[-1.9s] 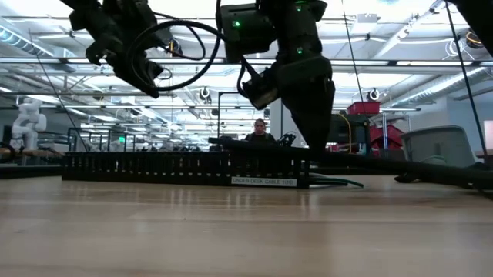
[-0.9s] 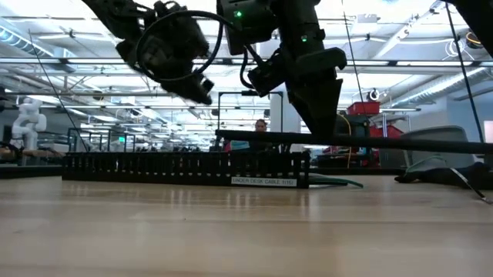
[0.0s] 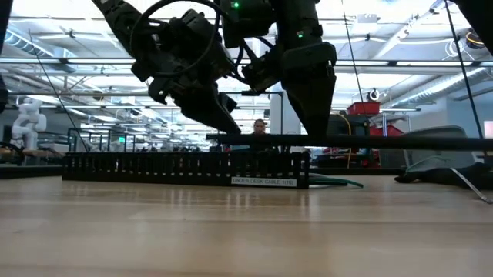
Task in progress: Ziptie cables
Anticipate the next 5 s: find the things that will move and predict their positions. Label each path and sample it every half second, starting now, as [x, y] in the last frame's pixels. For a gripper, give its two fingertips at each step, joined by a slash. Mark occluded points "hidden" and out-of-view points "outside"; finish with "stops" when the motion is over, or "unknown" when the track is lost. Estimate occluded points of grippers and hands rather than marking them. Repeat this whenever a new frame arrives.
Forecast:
long black raceway cover: [353, 142] [353, 155] [353, 155] [353, 155] [353, 154] [351, 150] [349, 148] [349, 150] [348, 150] [349, 151] [351, 155]
robot's left gripper: [236, 134]/[236, 134] [235, 144]/[235, 144] [236, 145]/[236, 145] [236, 145]/[236, 145] [235, 146]/[235, 146] [233, 148]/[233, 148] [232, 151]/[232, 151] [235, 149]/[235, 149] [234, 151]/[234, 151] [235, 150]/[235, 150] [244, 140]/[244, 140]
robot's right gripper: [318, 141]/[317, 141] [308, 142]/[310, 142] [299, 143]/[302, 143] [313, 140]/[310, 141] [291, 140]/[295, 141] [276, 142]/[283, 144] [273, 151]/[283, 151] [273, 141]/[281, 143] [267, 140]/[277, 143] [268, 142]/[279, 144] [271, 132]/[282, 135]

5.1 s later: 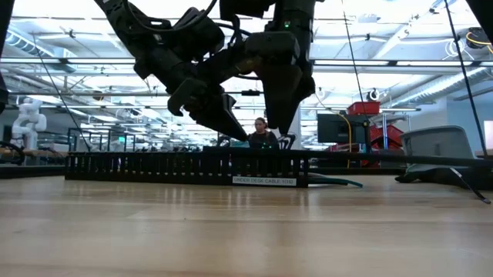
robot's left gripper: [245, 139]/[245, 139] [249, 136]/[249, 136] [252, 132]/[252, 132] [261, 110]/[261, 110] [228, 86]/[228, 86] [231, 67]/[231, 67] [231, 69]/[231, 69] [229, 74]/[229, 74] [228, 75]/[228, 75] [227, 78]/[227, 78] [226, 81]/[226, 81]
robot's right gripper: [271, 129]/[282, 134] [257, 136]/[270, 140] [261, 146]/[276, 146] [262, 123]/[276, 127] [300, 108]/[309, 116] [295, 124]/[297, 133] [285, 129]/[285, 140] [276, 137]/[278, 145] [276, 143]/[278, 150] [277, 143]/[278, 149] [281, 149]/[279, 154]

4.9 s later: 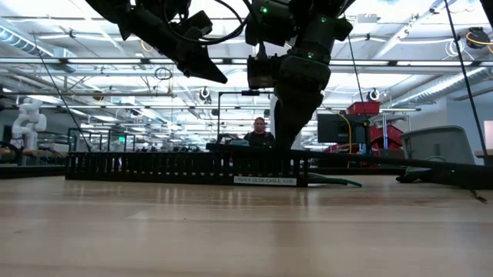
robot's left gripper: [226, 81]/[226, 81] [226, 81]/[226, 81] [225, 82]/[225, 82] [225, 82]/[225, 82] [225, 82]/[225, 82] [225, 82]/[225, 82] [221, 87]/[221, 87] stops
robot's right gripper: [281, 149]/[279, 154] [280, 151]/[279, 154] [280, 152]/[279, 154] [278, 152]/[278, 153] [278, 151]/[279, 153] [282, 141]/[282, 145] [256, 128]/[260, 133] [258, 131]/[264, 141] [257, 134]/[264, 144] [264, 141]/[265, 150] [275, 148]/[270, 151]

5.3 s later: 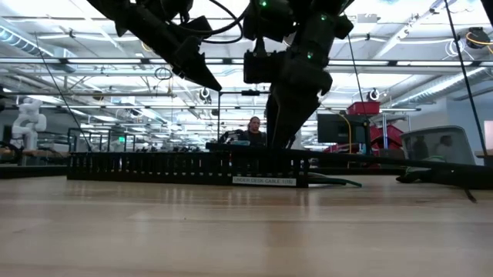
long black raceway cover: [352, 158] [354, 158] [358, 155] [361, 152] [364, 147] [364, 146] [364, 146] [365, 144] [374, 138] [377, 134] [377, 127]
black slotted cable raceway: [188, 168] [191, 168] [197, 167] [203, 165] [209, 163] [210, 164] [210, 164] [212, 164] [210, 168] stops
robot's left gripper: [220, 89]/[220, 89] [219, 90]/[219, 90] [219, 90]/[219, 90] [220, 89]/[220, 89] [216, 93]/[216, 93] [206, 116]/[206, 116] [201, 138]/[201, 138] [206, 172]/[206, 172] [208, 177]/[208, 177] [223, 169]/[223, 169] [239, 131]/[239, 131]
robot's right gripper: [275, 150]/[270, 151] [276, 161]/[273, 160] [278, 162]/[277, 160] [288, 150]/[286, 150] [289, 145]/[288, 147] [291, 146]/[290, 147] [291, 145]/[290, 147] [290, 145]/[289, 147] [301, 133]/[299, 136] [314, 132]/[310, 137] [315, 127]/[311, 132]

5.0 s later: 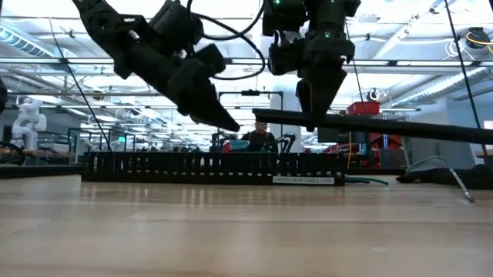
long black raceway cover: [377, 126] [364, 130] [351, 134] [339, 140] [336, 148] [329, 150] stops
robot's left gripper: [239, 129]/[239, 129] [202, 94]/[202, 94] [193, 95]/[193, 95] [194, 95]/[194, 95] [194, 95]/[194, 95] [210, 93]/[210, 93] [211, 124]/[211, 124] [225, 141]/[225, 141] [228, 143]/[228, 143] [226, 156]/[226, 156] [225, 158]/[225, 158]
robot's right gripper: [315, 126]/[311, 131] [290, 127]/[287, 131] [274, 142]/[274, 146] [271, 144]/[271, 146] [268, 155]/[268, 157] [263, 155]/[263, 157] [263, 156]/[263, 157] [263, 157]/[263, 158] [263, 157]/[263, 158] [263, 157]/[264, 158] [263, 151]/[262, 153]

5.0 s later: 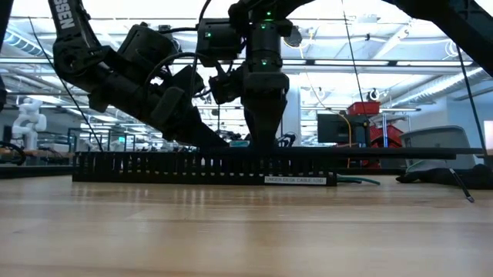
long black raceway cover: [328, 153] [343, 161] [343, 161] [342, 161] [341, 162] [341, 162] [341, 162] [341, 162] [341, 162] [342, 162] [347, 163]
robot's left gripper: [225, 158]/[225, 158] [225, 158]/[225, 158] [224, 159]/[224, 159] [229, 151]/[229, 151] [240, 137]/[240, 137] [241, 111]/[241, 111] [252, 94]/[252, 94] [256, 54]/[256, 54] [230, 49]/[230, 49] [213, 82]/[213, 82] [211, 91]/[211, 91]
robot's right gripper: [263, 151]/[262, 153] [270, 141]/[266, 145] [291, 139]/[285, 143] [336, 145]/[333, 146] [345, 137]/[339, 134] [334, 139]/[330, 138] [305, 107]/[302, 116] [308, 113]/[308, 120] [343, 117]/[341, 117] [356, 143]/[353, 143] [345, 156]/[339, 155]

